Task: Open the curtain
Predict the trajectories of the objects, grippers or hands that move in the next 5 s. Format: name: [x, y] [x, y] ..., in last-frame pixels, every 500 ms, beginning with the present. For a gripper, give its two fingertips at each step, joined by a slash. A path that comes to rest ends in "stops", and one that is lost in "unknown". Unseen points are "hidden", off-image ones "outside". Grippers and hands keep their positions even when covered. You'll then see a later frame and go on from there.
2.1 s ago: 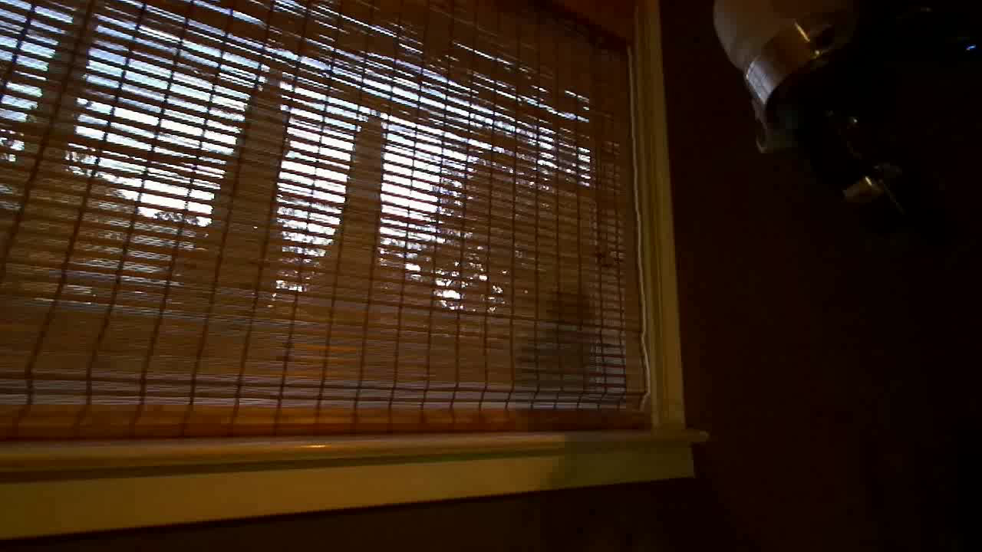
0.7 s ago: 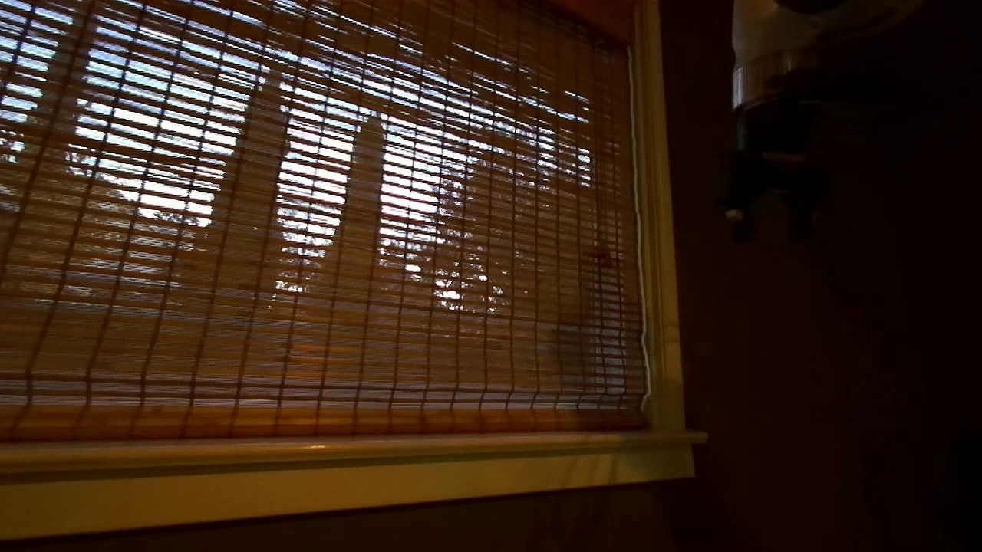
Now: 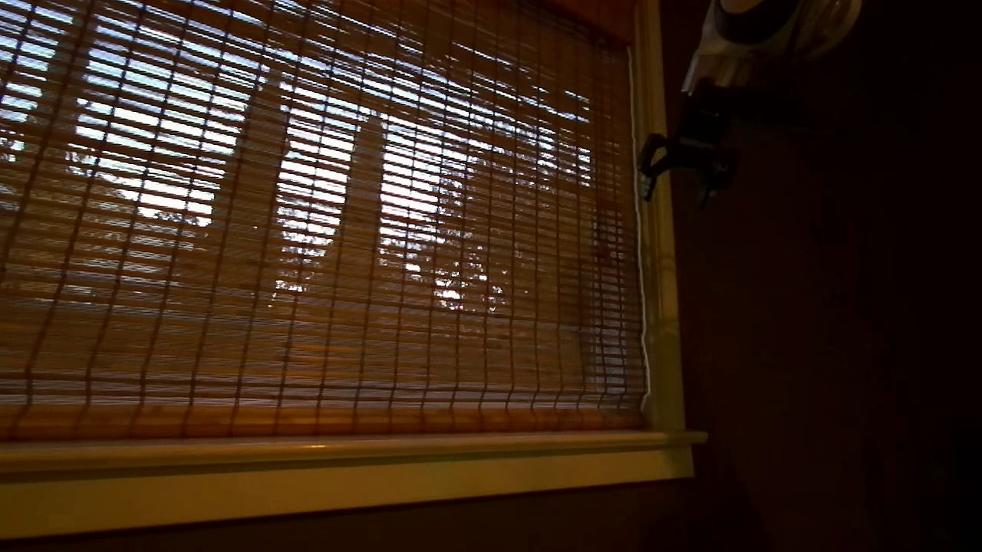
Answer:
pull cord with wooden knobs: [600, 159] [600, 159] [600, 159] [600, 159] [600, 159] [600, 159] [600, 159] [600, 159] [603, 161] [610, 164] [620, 170]
black robot gripper: [646, 199]/[701, 209] [641, 194]/[692, 202] [629, 191]/[676, 199] [615, 204]/[658, 215] [605, 218]/[643, 228] [598, 228]/[628, 232] [598, 233]/[618, 236] [600, 237]/[610, 240] [605, 241]/[612, 242] [617, 245]/[623, 247] [629, 257]/[635, 259]

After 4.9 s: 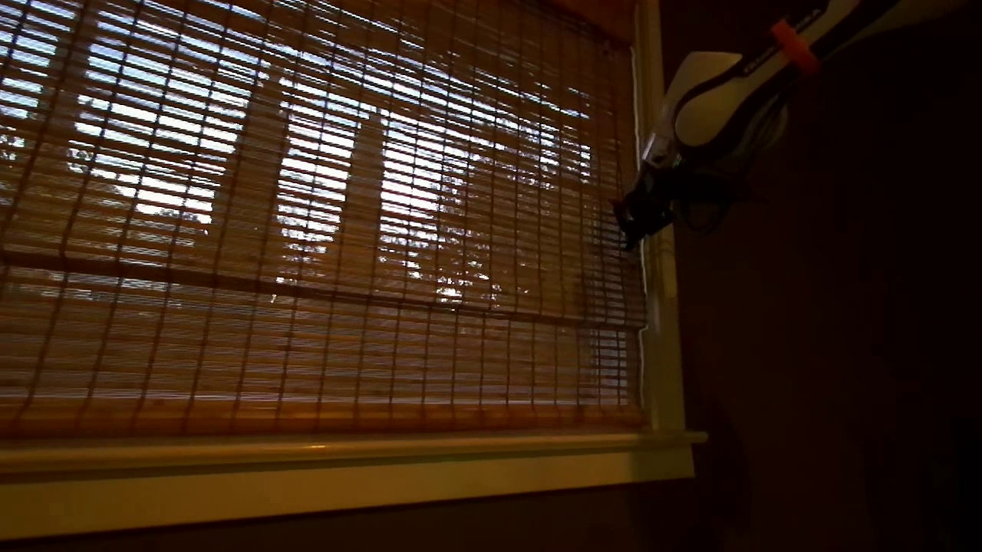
bamboo blind: [319, 213] [321, 189] [322, 169] [324, 153] [325, 143] [326, 136] [327, 129] [329, 116] stops
pull cord with wooden knobs: [617, 167] [628, 179] [637, 190] [648, 203] [656, 214] [654, 225] [652, 235] [649, 248] [649, 260] [643, 264] [622, 267]
black robot gripper: [626, 250]/[632, 251] [636, 276]/[642, 278] [648, 301]/[654, 302] [667, 323]/[673, 324] [682, 341]/[688, 341] [677, 357]/[683, 357] [672, 373]/[678, 373] [673, 404]/[679, 404] [677, 425]/[683, 425] [681, 438]/[690, 438] [698, 491]/[731, 492]

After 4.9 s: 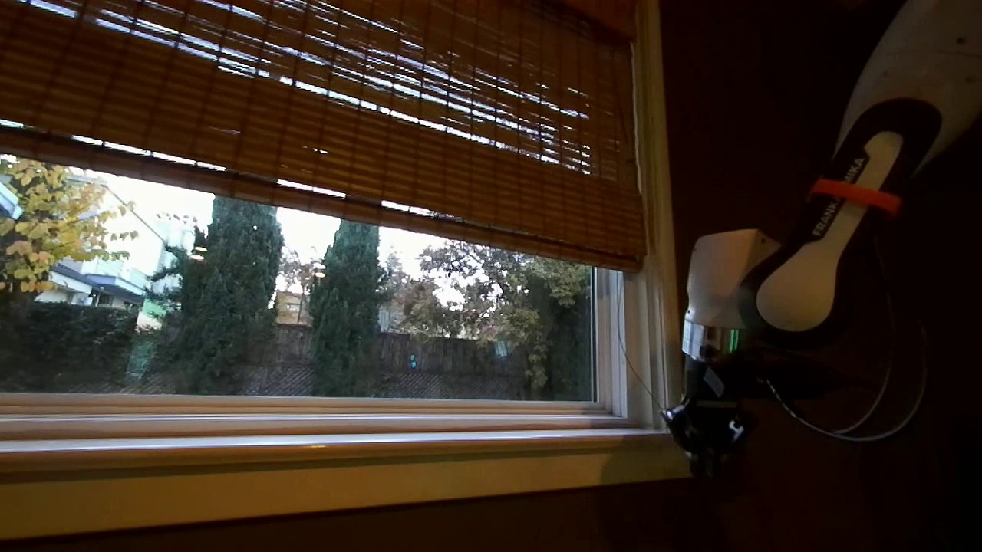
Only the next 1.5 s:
black robot gripper: [695, 475]/[717, 477] [707, 534]/[771, 533] [694, 440]/[775, 448] [696, 293]/[769, 297]

